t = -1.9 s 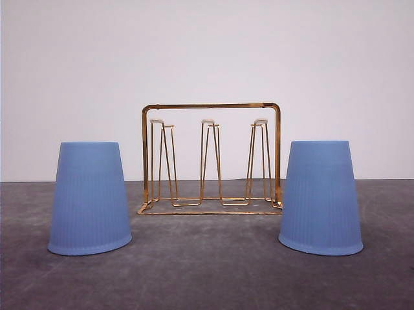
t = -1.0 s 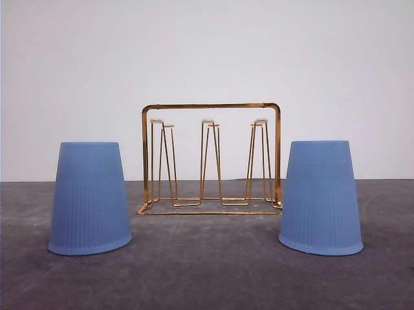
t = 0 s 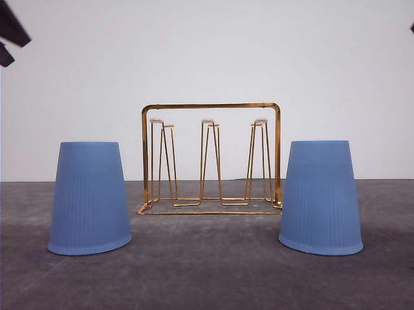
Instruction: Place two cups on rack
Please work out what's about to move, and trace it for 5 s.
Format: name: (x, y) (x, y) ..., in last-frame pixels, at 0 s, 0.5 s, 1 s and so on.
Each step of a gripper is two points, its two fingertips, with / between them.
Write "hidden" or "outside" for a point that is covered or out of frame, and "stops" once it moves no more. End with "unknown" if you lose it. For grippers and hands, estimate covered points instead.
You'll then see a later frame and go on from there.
blue ribbed cup: (90, 200) (90, 200) (90, 200) (87, 166) (119, 96) (148, 91) (153, 149) (154, 154) stops
blue ribbed cup: (321, 199) (321, 199) (321, 199) (321, 199) (321, 199) (321, 199) (321, 199) (321, 199) (321, 199) (320, 196) (299, 153)
robot's left gripper: (16, 51)/(29, 30) (51, 111)/(84, 89) (81, 180)/(119, 171) (88, 172)/(113, 166) (117, 74)/(141, 66) (145, 84)/(167, 79) (146, 140)/(178, 136) (130, 107)/(159, 99) (102, 85)/(126, 70) (13, 102)/(43, 82) (6, 90)/(36, 70)
robot's right gripper: (402, 26)/outside (401, 23)/outside (399, 19)/outside (399, 19)/outside (398, 17)/outside (398, 17)/outside (398, 17)/outside (397, 17)/outside (364, 73)/(396, 94) (305, 135)/(338, 149) (297, 172)/(320, 180)

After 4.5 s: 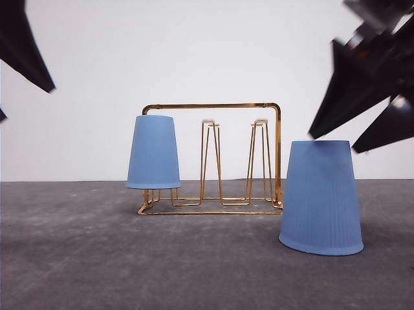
blue ribbed cup: (321, 199) (301, 156) (281, 113) (262, 101) (257, 145) (255, 153) stops
robot's left gripper: (13, 102)/(43, 82) (6, 90)/(36, 70) (4, 91)/(35, 72) (2, 92)/(34, 73) (3, 92)/(34, 73) (3, 92)/(34, 72) (3, 92)/(34, 72) (13, 85)/(19, 82) (17, 82)/(17, 82) (8, 89)/(8, 89) outside
robot's right gripper: (305, 135)/(338, 149) (297, 172)/(320, 180) (275, 57)/(297, 67) (242, 93)/(263, 99) (233, 143)/(263, 149) (260, 85)/(291, 96) (298, 99)/(330, 112) (326, 114)/(332, 117) (331, 114)/(332, 115) (326, 104)/(327, 105) (326, 103)/(327, 104)

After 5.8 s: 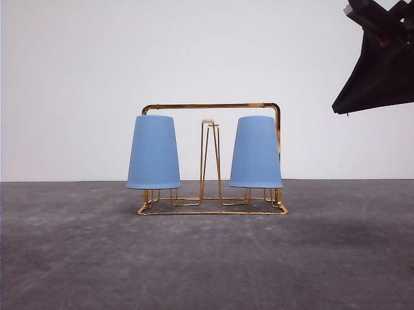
robot's right gripper: (326, 103)/(327, 104) (400, 117)/(401, 117) outside outside stops

